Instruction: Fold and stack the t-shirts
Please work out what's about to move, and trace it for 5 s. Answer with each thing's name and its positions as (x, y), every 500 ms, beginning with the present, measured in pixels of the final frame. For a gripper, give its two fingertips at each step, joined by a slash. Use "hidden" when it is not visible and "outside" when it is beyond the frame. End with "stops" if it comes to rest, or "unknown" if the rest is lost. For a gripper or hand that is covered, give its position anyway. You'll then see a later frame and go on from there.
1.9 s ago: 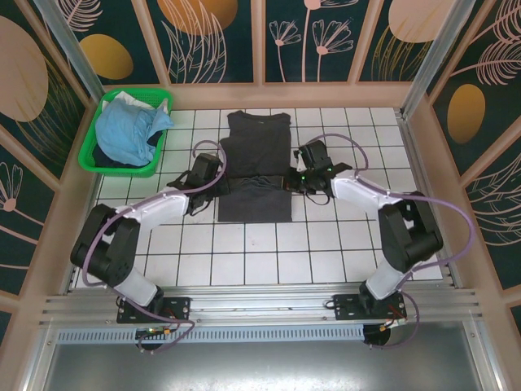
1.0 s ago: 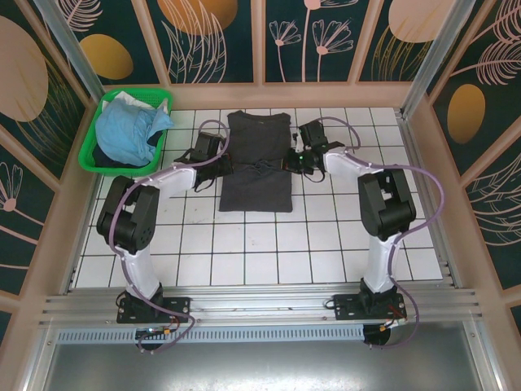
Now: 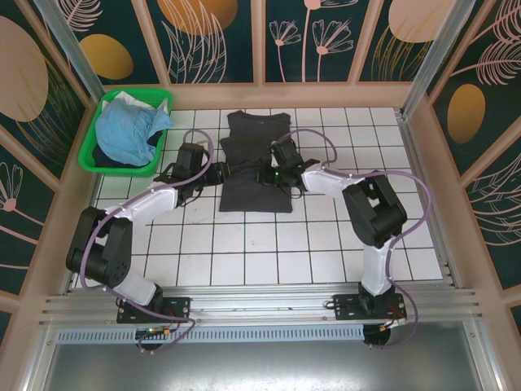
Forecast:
robot's left gripper: (213, 171)/(224, 169) (209, 177)/(222, 176) (220, 183)/(228, 183) (235, 159)/(240, 159) (227, 155)/(237, 154) (223, 168)/(234, 167) (223, 180)/(227, 179) (211, 198)/(224, 196) (218, 218)/(230, 215) (227, 215)/(228, 215) (224, 199)/(224, 199)
robot's right gripper: (261, 177)/(265, 177) (258, 158)/(261, 159) (261, 145)/(265, 145) (271, 182)/(276, 182) (267, 163)/(272, 164) (269, 159)/(279, 160) (277, 189)/(287, 189) (276, 201)/(293, 200) (284, 214)/(300, 215) (289, 213)/(290, 213) (286, 195)/(287, 195)

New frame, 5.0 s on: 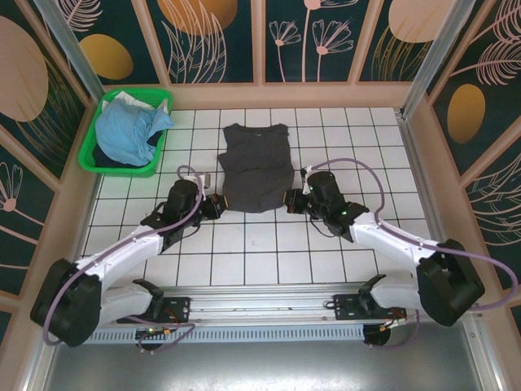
dark gray t-shirt: (256, 169) (255, 168) (253, 168) (253, 168) (253, 168) (255, 165) (257, 162) (258, 161) (257, 159) stops
robot's left gripper: (225, 200)/(225, 200) (216, 194)/(216, 194) (212, 182)/(212, 182) (212, 168)/(213, 168) (213, 158)/(213, 158) (219, 140)/(221, 139) (214, 135)/(223, 132) (224, 134)/(239, 133) (226, 143)/(226, 143) (220, 142)/(223, 142) (221, 124)/(231, 124)
robot's right gripper: (286, 196)/(287, 196) (283, 194)/(284, 194) (279, 179)/(280, 179) (280, 169)/(281, 169) (282, 162)/(282, 162) (284, 146)/(284, 146) (289, 137)/(295, 142) (280, 145)/(288, 148) (272, 139)/(279, 141) (265, 130)/(278, 133) (273, 138)/(287, 140)

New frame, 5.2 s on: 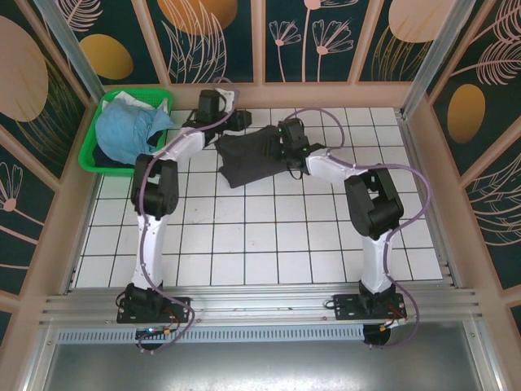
dark gray t-shirt: (255, 156) (252, 159) (250, 161) (251, 176) (251, 176) (248, 176) (245, 177) (242, 179) (237, 181) (232, 183) (301, 163)
robot's left gripper: (241, 116)/(250, 117) (252, 131)/(260, 130) (234, 144)/(242, 143) (226, 170)/(232, 168) (220, 152)/(231, 148) (222, 150)/(229, 148) (224, 146)/(224, 146) (217, 152)/(217, 152) (197, 167)/(205, 165) (186, 162)/(204, 157) (173, 160)/(194, 153)
robot's right gripper: (270, 147)/(283, 149) (270, 152)/(283, 155) (281, 154)/(300, 155) (264, 168)/(275, 167) (256, 178)/(273, 174) (249, 180)/(270, 174) (253, 182)/(275, 175) (251, 187)/(275, 180) (251, 192)/(275, 184) (232, 181)/(256, 174) (294, 162)/(319, 158)

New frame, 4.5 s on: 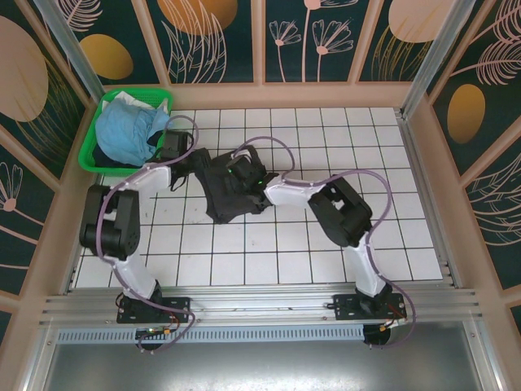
dark gray t-shirt: (232, 183) (301, 163) (356, 147) (356, 147) (356, 146) (358, 146) (361, 145) (362, 144) (363, 144) (367, 143) (371, 142)
robot's left gripper: (186, 163)/(204, 157) (173, 160)/(194, 153) (166, 160)/(189, 152) (164, 165)/(190, 156) (163, 168)/(189, 159) (155, 171)/(183, 162) (152, 171)/(180, 162) (151, 172)/(179, 163) stops
robot's right gripper: (232, 181)/(256, 173) (292, 163)/(317, 159) (360, 138)/(386, 140) (340, 152)/(363, 165) (362, 150)/(376, 166) (376, 148)/(385, 158) (384, 152)/(391, 162) (373, 149)/(388, 162) (338, 138)/(358, 142) (348, 141)/(365, 144) (346, 138)/(368, 142)

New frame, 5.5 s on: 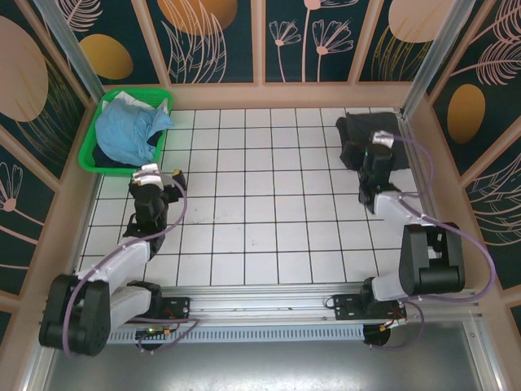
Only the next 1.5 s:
robot's right gripper: (353, 145)/(381, 154) (357, 155)/(384, 164) (358, 175)/(386, 182) (358, 175)/(386, 182)

